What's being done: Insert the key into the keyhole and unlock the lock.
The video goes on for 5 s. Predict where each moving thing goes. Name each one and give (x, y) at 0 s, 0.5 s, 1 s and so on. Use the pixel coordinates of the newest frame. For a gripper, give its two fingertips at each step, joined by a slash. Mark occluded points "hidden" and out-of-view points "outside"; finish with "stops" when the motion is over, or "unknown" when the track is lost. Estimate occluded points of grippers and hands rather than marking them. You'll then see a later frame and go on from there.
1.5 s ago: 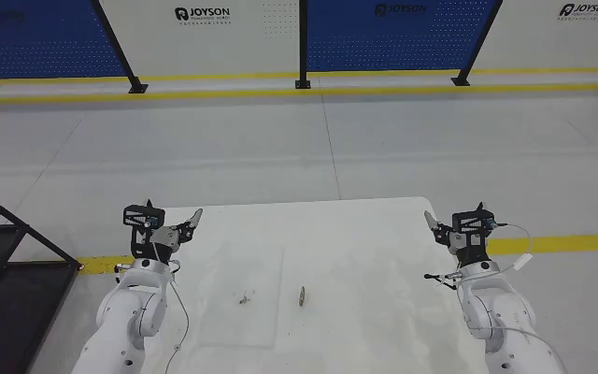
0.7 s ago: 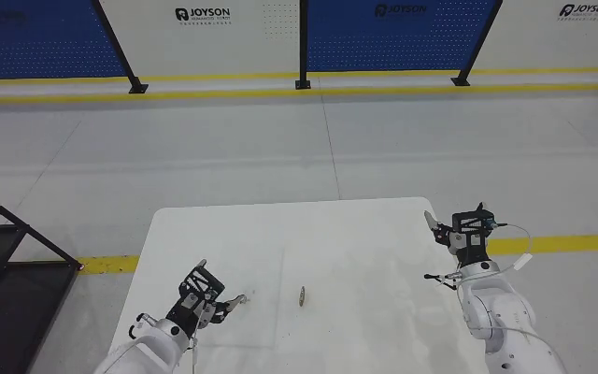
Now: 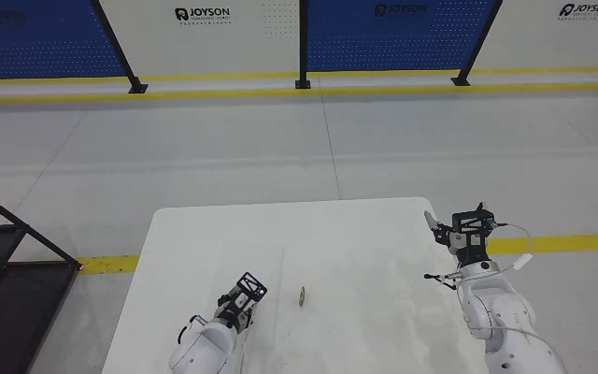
robot's left gripper: (232, 285)/(258, 308) (239, 289)/(254, 301) (243, 290)/(251, 297) (245, 291)/(245, 292) (246, 289)/(246, 289) (251, 271)/(252, 271) (230, 250)/(231, 251) stops
robot's right gripper: (422, 215)/(482, 207) (422, 215)/(482, 207) (422, 215)/(482, 207) (422, 215)/(482, 207) (422, 215)/(482, 207) (422, 215)/(482, 207) (409, 225)/(467, 214) (321, 311)/(362, 277) (289, 313)/(325, 283) (290, 301)/(309, 287) (299, 292)/(301, 291)

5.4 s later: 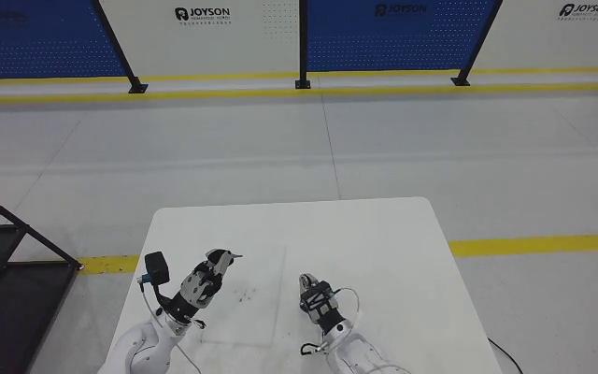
small silver key: (234, 256) (238, 252) (254, 261) (256, 256) (278, 261) (295, 264) (302, 258) (304, 256) (306, 255) stops
brass padlock: (305, 284) (332, 264) (337, 263) (340, 256) (333, 252) (329, 252) stops
robot's left gripper: (230, 250)/(231, 251) (233, 247)/(233, 248) (247, 255)/(247, 255) (248, 252)/(248, 252) (274, 256)/(274, 257) (288, 259)/(288, 260) (294, 254)/(294, 254) (298, 252)/(298, 252) stops
robot's right gripper: (300, 278)/(302, 277) (325, 259)/(326, 258) (333, 257)/(333, 256) (335, 252)/(335, 251) (327, 246)/(327, 245) stops

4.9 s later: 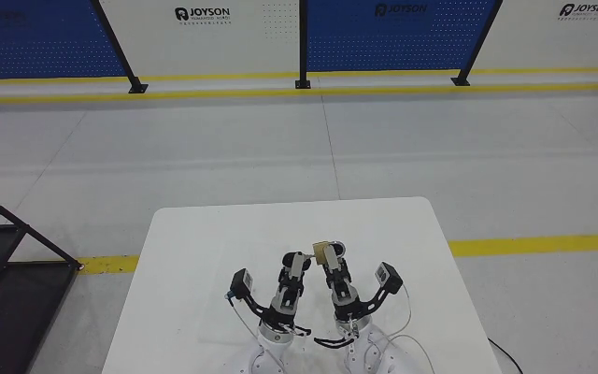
robot's left gripper: (300, 251)/(300, 252) (305, 253)/(305, 253) (301, 247)/(305, 266) (299, 250)/(303, 264) (301, 255)/(303, 262) (303, 256)/(304, 260) (303, 258)/(303, 258) (305, 261)/(305, 261) (305, 263)/(305, 263) (310, 267)/(310, 268) (305, 264)/(306, 265)

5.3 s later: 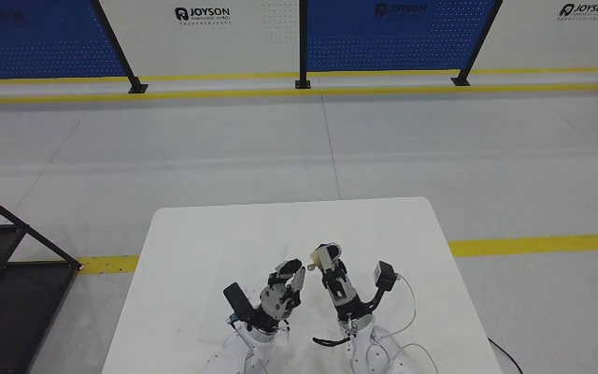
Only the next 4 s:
small silver key: (315, 264) (315, 264) (315, 264) (314, 264) (314, 265) (314, 265) (314, 264) (314, 264) (294, 266)
brass padlock: (325, 256) (325, 256) (324, 256) (324, 256) (323, 256) (323, 256) (324, 255) (325, 254) (300, 254)
robot's left gripper: (295, 258)/(306, 270) (299, 260)/(312, 277) (306, 262)/(317, 275) (313, 267)/(313, 268) (312, 267)/(313, 268) (311, 267)/(311, 267) (311, 268)/(311, 268) (292, 255)/(318, 280) (241, 250)/(277, 285)
robot's right gripper: (319, 247)/(319, 247) (319, 247)/(319, 246) (318, 247)/(318, 247) (317, 248)/(318, 247) (317, 248)/(318, 247) (316, 248)/(317, 248) (316, 248)/(317, 248) (318, 246)/(318, 246) (299, 245)/(300, 245)

